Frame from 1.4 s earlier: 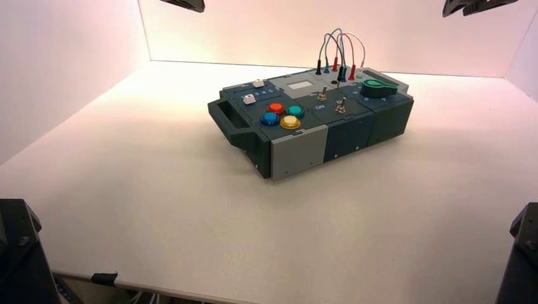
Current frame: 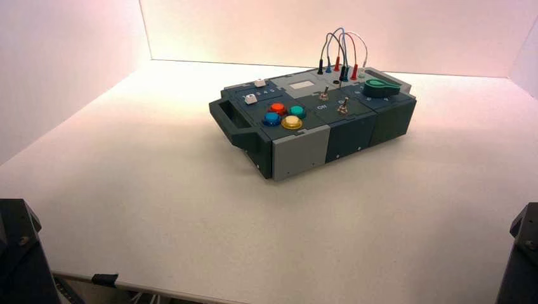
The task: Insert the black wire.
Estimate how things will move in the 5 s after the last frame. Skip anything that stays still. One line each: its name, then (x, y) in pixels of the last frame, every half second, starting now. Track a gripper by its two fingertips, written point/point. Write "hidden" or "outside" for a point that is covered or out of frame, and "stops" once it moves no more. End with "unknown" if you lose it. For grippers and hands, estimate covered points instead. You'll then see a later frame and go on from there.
robot's right gripper: outside outside outside (398, 3)/(432, 3) (369, 31)/(401, 30) (359, 44)/(389, 44) (348, 52)/(378, 51) (342, 57)/(371, 56) (338, 64)/(366, 63) (347, 66)/(350, 66) (340, 62)/(343, 61)

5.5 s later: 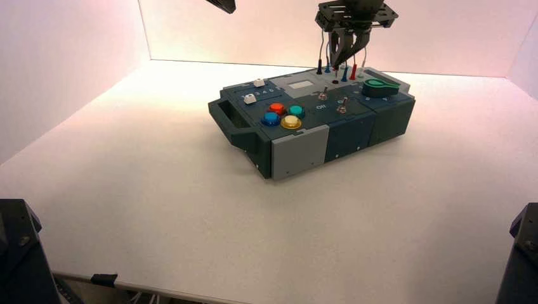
robot's right gripper: (340, 55)/(342, 54) (340, 57)/(342, 57) (340, 60)/(342, 59) (339, 63)/(342, 63) (340, 65)/(342, 65) (341, 67)/(344, 66) (342, 65)/(344, 65) (344, 64)/(347, 64) (344, 52)/(346, 52) (343, 49)/(345, 49) (342, 58)/(345, 57)

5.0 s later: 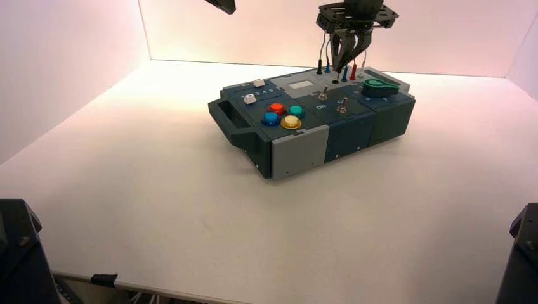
robot's right gripper: (342, 58)/(345, 57) (341, 59)/(343, 59) (340, 60)/(342, 59) (339, 63)/(341, 63) (331, 75)/(351, 71) (326, 80)/(356, 74) (329, 76)/(356, 71) (329, 63)/(351, 60) (341, 61)/(343, 61) (342, 63)/(342, 63) (331, 67)/(358, 62)

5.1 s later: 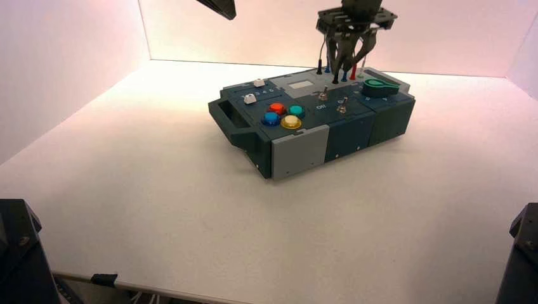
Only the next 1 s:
robot's left gripper: (242, 3)/(242, 3) (241, 5)/(241, 5) (231, 2)/(231, 2)
robot's right gripper: (332, 64)/(359, 58) (343, 42)/(372, 37) (354, 23)/(386, 19)

